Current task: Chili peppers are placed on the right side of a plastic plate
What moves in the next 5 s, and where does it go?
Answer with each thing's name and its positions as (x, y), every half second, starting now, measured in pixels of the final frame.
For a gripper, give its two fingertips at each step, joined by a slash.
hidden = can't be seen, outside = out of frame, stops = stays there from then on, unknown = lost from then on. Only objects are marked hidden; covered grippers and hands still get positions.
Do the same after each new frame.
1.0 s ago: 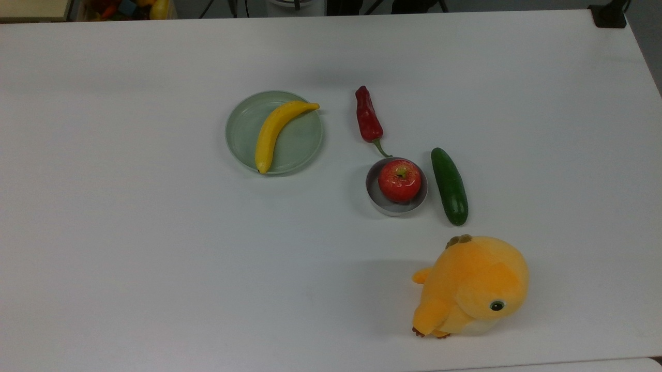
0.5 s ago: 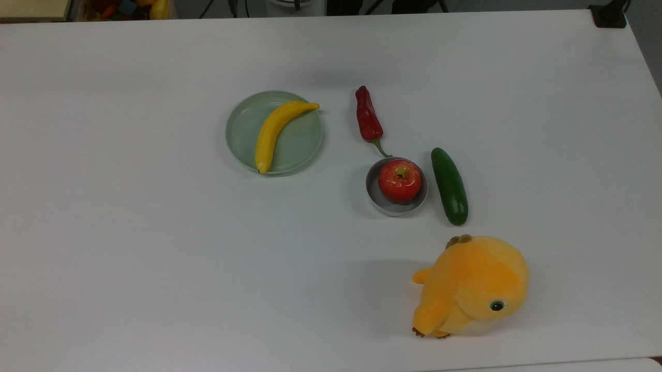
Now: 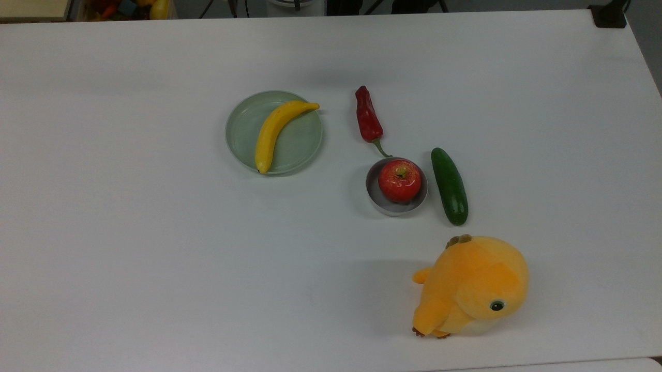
red chili pepper: (369, 119) (369, 119) (369, 119) (369, 119) (369, 119) (369, 119) (363, 122) (363, 120) (358, 106) (328, 74) (252, 64)
gripper: (237, 10)/(294, 6) (243, 18)/(298, 14) (284, 37)/(333, 29) (317, 63)/(362, 57) (337, 98)/(379, 94) (343, 111)/(383, 107) (352, 115)/(368, 113) (352, 115)/(367, 113) (348, 100)/(364, 99) (323, 63)/(342, 62) (254, 55)/(274, 54)

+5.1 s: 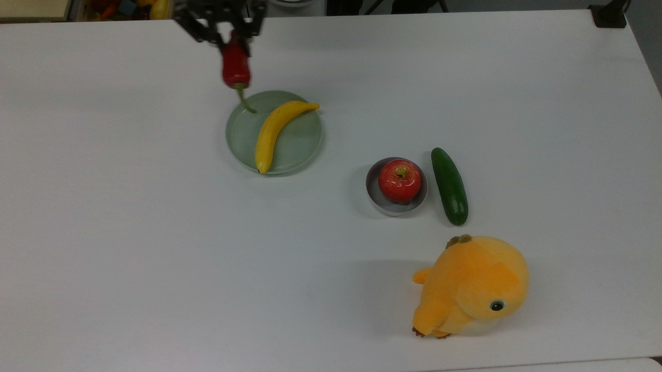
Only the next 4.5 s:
red chili pepper: (236, 62) (184, 86) (178, 125) (182, 137) stops
gripper: (230, 55)/(249, 53) (176, 82)/(194, 79) (166, 122)/(182, 120) (174, 130)/(191, 128) (161, 130)/(203, 125) (131, 109)/(182, 109) (111, 43)/(166, 46) (162, 2)/(215, 13) (233, 1)/(289, 10) (240, 20)/(298, 17)

